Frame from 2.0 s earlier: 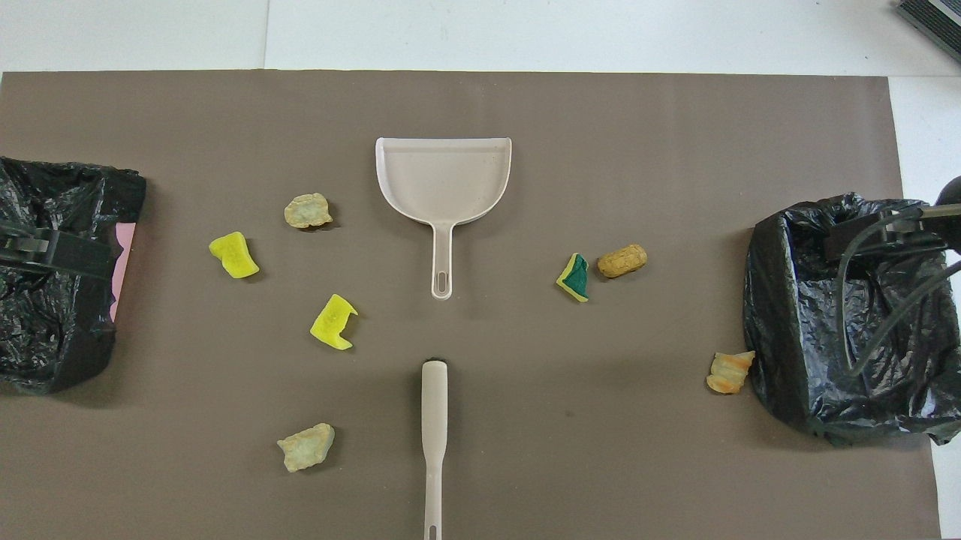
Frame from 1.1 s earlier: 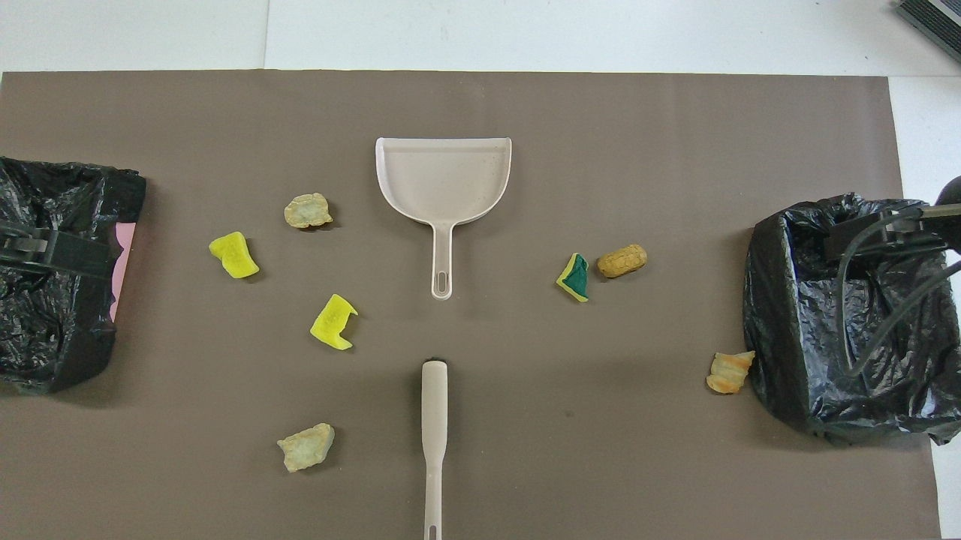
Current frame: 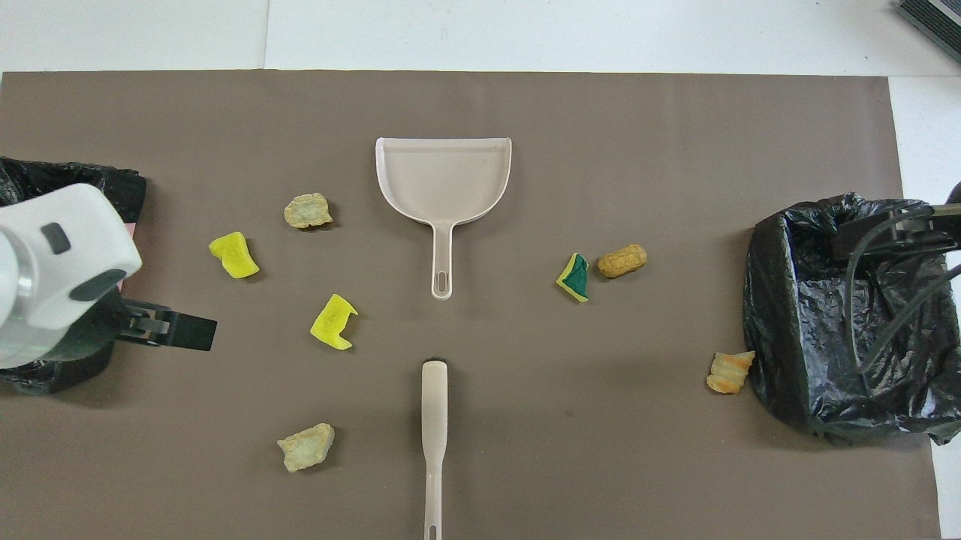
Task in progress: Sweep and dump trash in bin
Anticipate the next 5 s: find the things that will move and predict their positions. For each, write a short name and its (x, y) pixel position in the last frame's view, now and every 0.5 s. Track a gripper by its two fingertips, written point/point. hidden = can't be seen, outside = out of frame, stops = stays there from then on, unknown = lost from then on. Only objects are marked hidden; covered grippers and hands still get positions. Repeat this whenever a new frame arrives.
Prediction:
beige hand brush: (434, 445) (434, 445) (434, 445) (434, 445) (436, 446) (439, 447) (416, 443) (344, 441) (318, 447) (276, 479) (257, 499)
robot's left gripper: (221, 340)/(137, 326) (360, 406)/(286, 394) (436, 469)/(371, 457) (455, 505)/(397, 494) (454, 507)/(409, 500) (440, 504)/(424, 501) (385, 487)/(370, 480) (305, 494)/(294, 482) (231, 501)/(228, 484) (194, 520)/(195, 501) (197, 528)/(198, 510)
robot's right gripper: (929, 244)/(845, 246) (929, 246)/(846, 248) (927, 250)/(844, 252) (847, 230)/(769, 238) (720, 218)/(651, 223) (621, 204)/(559, 203) (555, 197)/(496, 184) (481, 231)/(424, 224) (476, 249)/(432, 248) (462, 256)/(444, 256) (463, 253)/(444, 253)

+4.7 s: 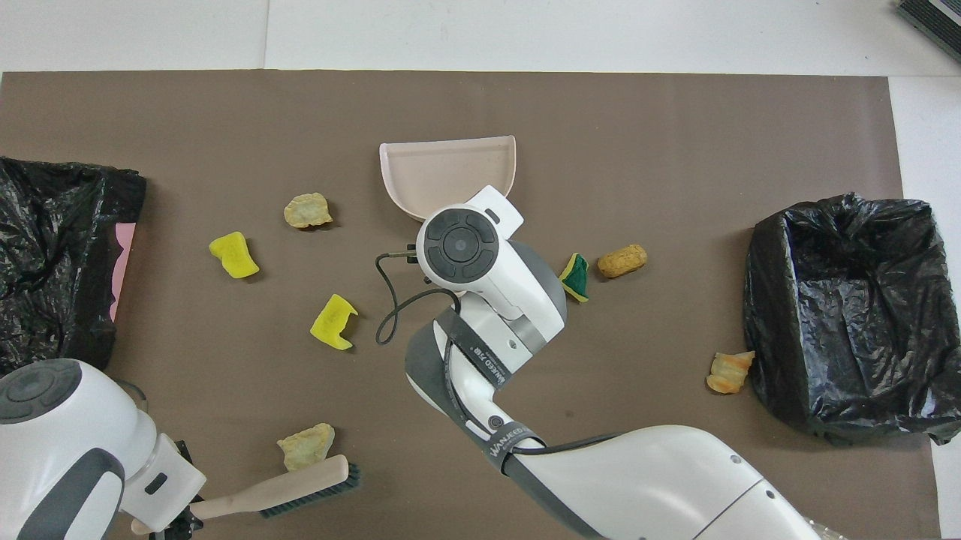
beige dustpan: (451, 192) (451, 192) (466, 189) (482, 186) (510, 182) (543, 228) (512, 275) (501, 288) (493, 294) (487, 298) (481, 298)
beige hand brush: (257, 496) (257, 501) (258, 457) (260, 410) (256, 375) (239, 290) (193, 250) (158, 266) (167, 303) (207, 324) (251, 330)
yellow sponge scrap: (233, 253) (233, 253) (233, 253) (233, 253) (233, 253) (233, 253) (233, 253) (233, 253) (233, 253) (252, 261) (287, 270)
notched yellow sponge scrap: (333, 321) (333, 321) (333, 321) (333, 321) (336, 308) (350, 283) (351, 288) stops
pale oblong bread piece: (306, 447) (306, 447) (303, 412) (300, 375) (302, 343) (304, 301) (302, 301) (302, 300) (303, 304) stops
robot's left gripper: (193, 526)/(194, 507) (203, 519)/(203, 502) (206, 482)/(205, 465) (211, 424)/(210, 408) (211, 360)/(209, 344) (194, 307)/(191, 291) (152, 288)/(142, 275) (134, 313)/(119, 306) (155, 358)/(138, 358) (220, 377)/(203, 379) (291, 380)/(275, 380)
robot's right gripper: (462, 254)/(445, 254) (468, 254)/(440, 254) (465, 254)/(447, 255) (508, 244)/(489, 247) (597, 236)/(580, 247) (611, 250)/(602, 267) (589, 272)/(586, 291) (580, 279)/(578, 298) (570, 284)/(569, 303) (566, 289)/(565, 308) (556, 287)/(555, 306)

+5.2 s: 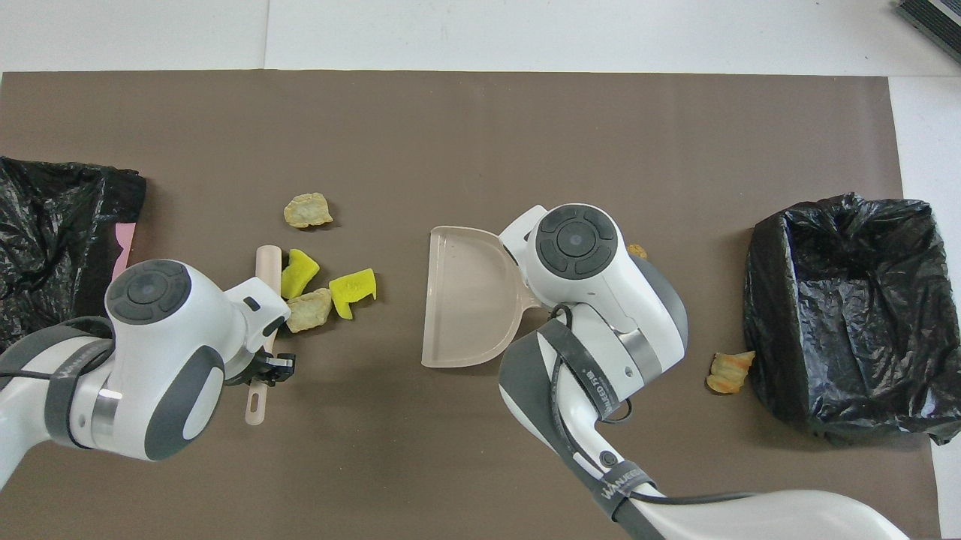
beige dustpan: (479, 297) (471, 291) (470, 288) (470, 287) (477, 287) (483, 288) (479, 287) (474, 285) (473, 285) (483, 278) (513, 271)
beige hand brush: (263, 332) (383, 348) (399, 326) (396, 311) (292, 248) (243, 229) (261, 245) (345, 292) (396, 313) (383, 307) (380, 320)
yellow sponge scrap: (299, 272) (428, 284) (451, 275) (458, 270) (467, 268) (474, 268) (470, 267) (466, 266) (478, 267) (494, 259) (524, 250)
notched yellow sponge scrap: (351, 291) (453, 308) (476, 301) (483, 297) (493, 296) (498, 297) (492, 295) (488, 294) (490, 296) (503, 290) (532, 283)
pale oblong bread piece: (306, 310) (428, 333) (451, 329) (458, 327) (466, 327) (473, 328) (468, 327) (461, 326) (461, 324) (470, 317) (500, 312)
pale rounded bread piece: (308, 210) (308, 210) (308, 210) (308, 210) (308, 210) (308, 210) (320, 214) (401, 255) (446, 271) (461, 263) (489, 257)
robot's left gripper: (308, 382)/(292, 382) (387, 397)/(371, 395) (421, 385)/(405, 382) (345, 326)/(329, 325) (247, 272)/(230, 268) (226, 274)/(211, 268) (273, 308)/(260, 301) (342, 348)/(329, 341) (393, 363)/(379, 357) (384, 353)/(369, 350) (374, 362)/(358, 362)
robot's right gripper: (555, 287)/(554, 306) (551, 287)/(549, 305) (550, 288)/(548, 306) (551, 286)/(548, 304) (559, 286)/(557, 304) (566, 288)/(563, 307) (556, 286)/(553, 304) (554, 288)/(551, 306) (554, 288)/(551, 306) (560, 284)/(557, 302) (616, 267)/(613, 286)

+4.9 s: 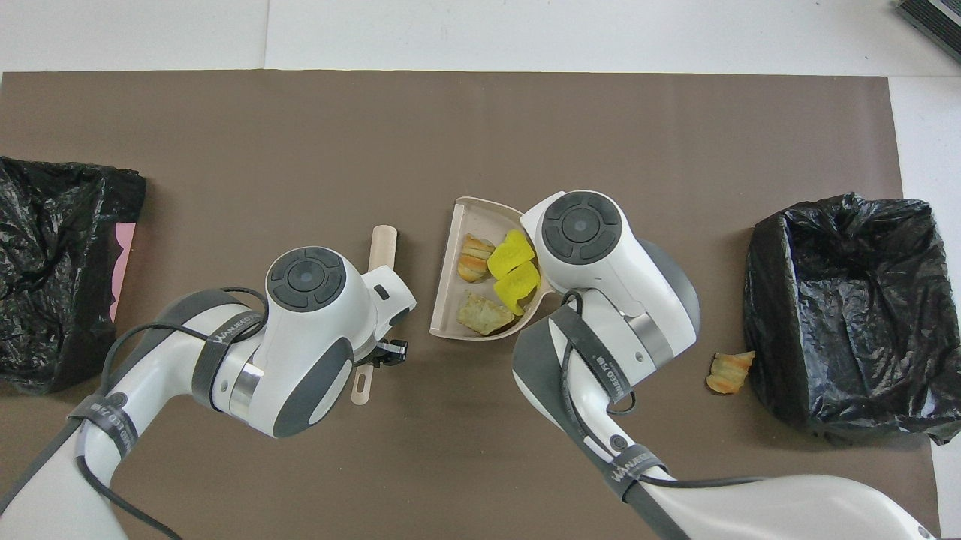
beige dustpan: (497, 273) (604, 259) (715, 259) (764, 264) (874, 304) (956, 341) (959, 345) (959, 350) (959, 355) (959, 360) (930, 349)
beige hand brush: (374, 312) (412, 362) (418, 430) (414, 442) (417, 449) stops
yellow sponge scrap: (509, 252) (609, 236) (716, 235) (765, 239) (872, 274) (952, 306) (945, 312) (914, 318) (911, 318) (883, 321) hidden
notched yellow sponge scrap: (517, 285) (621, 271) (731, 270) (780, 275) hidden (959, 343) (959, 349) (943, 354) (937, 360) (912, 371) hidden
pale oblong bread piece: (483, 314) (590, 306) (701, 308) (750, 315) (859, 351) (943, 384) (942, 392) (844, 396) stops
pale rounded bread piece: (475, 258) (567, 248) (672, 249) (718, 254) (826, 290) (904, 324) (900, 331) (823, 366) stops
robot's left gripper: (374, 363)/(358, 362) (415, 404)/(398, 405) (438, 484)/(421, 486) (432, 511)/(415, 512) (431, 513)/(415, 514) (438, 512)/(405, 513) (460, 444)/(400, 445) (400, 322)/(335, 320) (261, 264)/(184, 254) (159, 257)/(72, 242) (141, 259)/(54, 247)
robot's right gripper: (603, 271)/(600, 289) (702, 252)/(701, 272) (813, 245)/(815, 266) outside outside outside outside outside outside outside outside

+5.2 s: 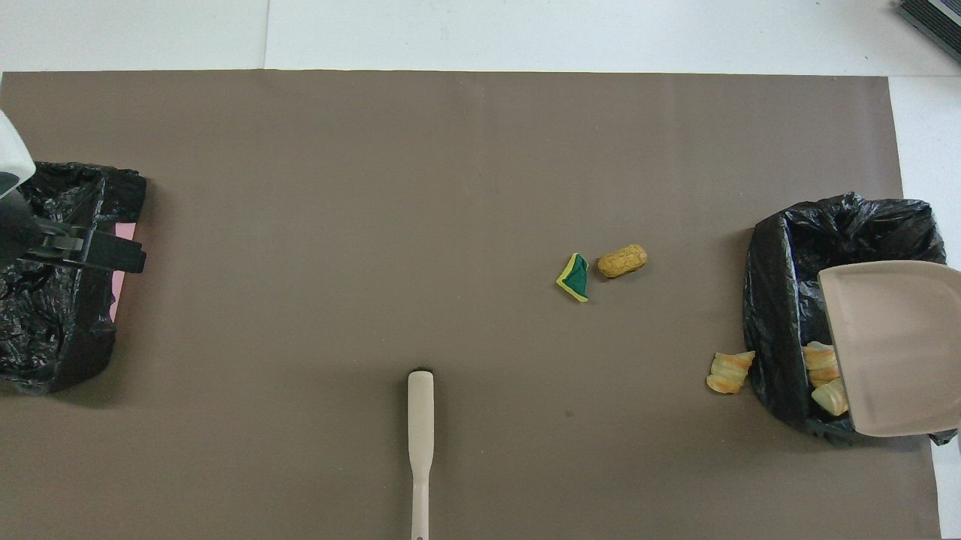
beige dustpan: (919, 345) (778, 316) (647, 275) (582, 242) (514, 224) (479, 216) stops
robot's left gripper: (134, 262)/(46, 250) (123, 265)/(34, 254) (95, 262)/(5, 256) (89, 261)/outside (87, 261)/outside (89, 266)/outside (96, 270)/(7, 263) (179, 240)/(96, 227) (339, 236)/(271, 223) (452, 259)/(391, 252) (494, 271)/(438, 268)
robot's right gripper: outside (884, 319)/(881, 341) (731, 322)/(718, 338) (634, 313)/(615, 321) (539, 295)/(519, 297) (486, 285)/(467, 284) (499, 295)/(441, 291) (465, 394)/(404, 390) (462, 479)/(402, 477) (456, 495)/(406, 494) (441, 505)/(413, 504)

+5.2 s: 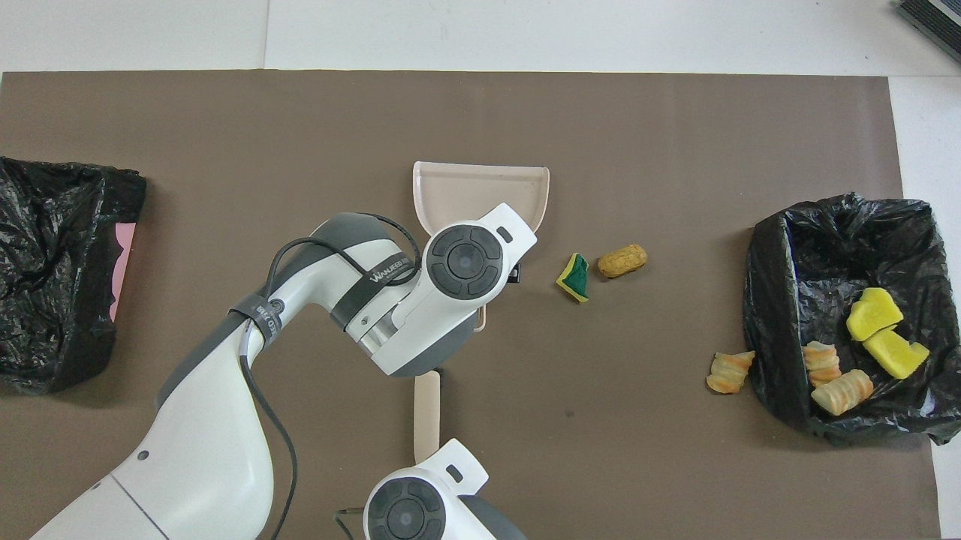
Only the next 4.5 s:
beige dustpan: (480, 216) (479, 216) (460, 208) (445, 220) (440, 251) (447, 273) (452, 278) (452, 282) (453, 287) (453, 292)
beige hand brush: (426, 453) (466, 428) (554, 396) (661, 395) (709, 428) (711, 429) (695, 401) (691, 387) (697, 383) (702, 378)
golden croissant piece: (730, 372) (730, 372) (730, 372) hidden (730, 372) (728, 371) (700, 341) (687, 327) stops
robot's left gripper: (496, 273)/(442, 270) (481, 273)/(461, 271) (462, 264)/(443, 261) (416, 269)/(400, 258) (387, 279)/(377, 262) (389, 290)/(386, 271) (388, 293)/(385, 274) (388, 295)/(385, 276) (386, 303)/(384, 284) (385, 310)/(382, 292)
robot's right gripper: (435, 503)/(419, 503) (461, 473)/(445, 470) (550, 437)/(533, 432) (666, 423)/(649, 416) (717, 484)/(700, 476) (715, 474)/(699, 466) (687, 435)/(671, 429) (702, 438)/(685, 432) (730, 428)/(713, 422) (711, 417)/(695, 411)

